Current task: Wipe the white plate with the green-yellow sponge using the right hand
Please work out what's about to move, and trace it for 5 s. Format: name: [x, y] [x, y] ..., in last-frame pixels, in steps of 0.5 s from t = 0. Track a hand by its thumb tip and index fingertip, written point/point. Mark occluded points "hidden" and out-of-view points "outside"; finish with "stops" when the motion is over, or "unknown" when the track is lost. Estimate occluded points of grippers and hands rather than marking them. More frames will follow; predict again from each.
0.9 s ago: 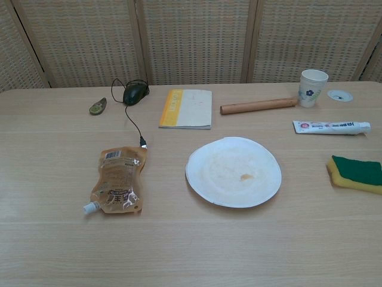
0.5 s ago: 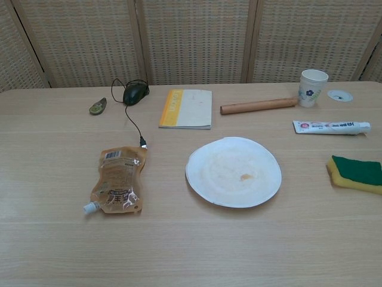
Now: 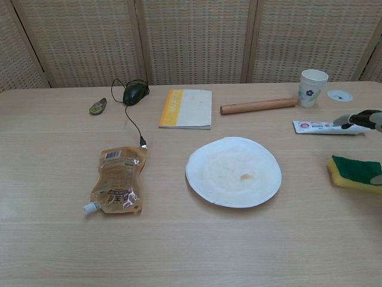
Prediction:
green-yellow sponge: [358, 175] [358, 175] [353, 169] [316, 159] [260, 160] [228, 168] [228, 176] [231, 175] [228, 164] [236, 167] [246, 175]
white plate: [233, 172] [233, 172] [233, 172] [233, 172] [233, 172] [233, 172] [234, 175] [237, 174] [237, 171] [238, 170] [244, 172]
right robot hand: [371, 181]/[334, 123] [355, 189]/[324, 146] [347, 182]/[326, 147] [310, 171]/[296, 139] [254, 172]/[242, 140] [222, 179]/[211, 148] [223, 186]/[212, 157] [225, 185]/[214, 157] [221, 173]/[212, 144] [228, 175]/[220, 147] [238, 184]/[230, 157]

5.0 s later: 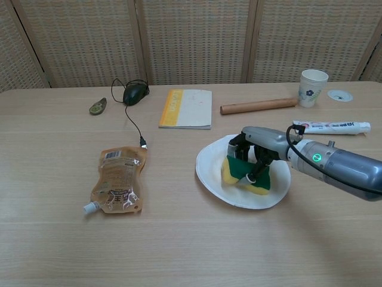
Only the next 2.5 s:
green-yellow sponge: [246, 175] [235, 155] [241, 167] [242, 168] [250, 151] [296, 114]
right robot hand: [238, 184]/[230, 157] [226, 164]/[218, 136] [232, 175]/[226, 149] [232, 175]/[227, 150] [241, 158]/[235, 132] [286, 123]/[279, 96]

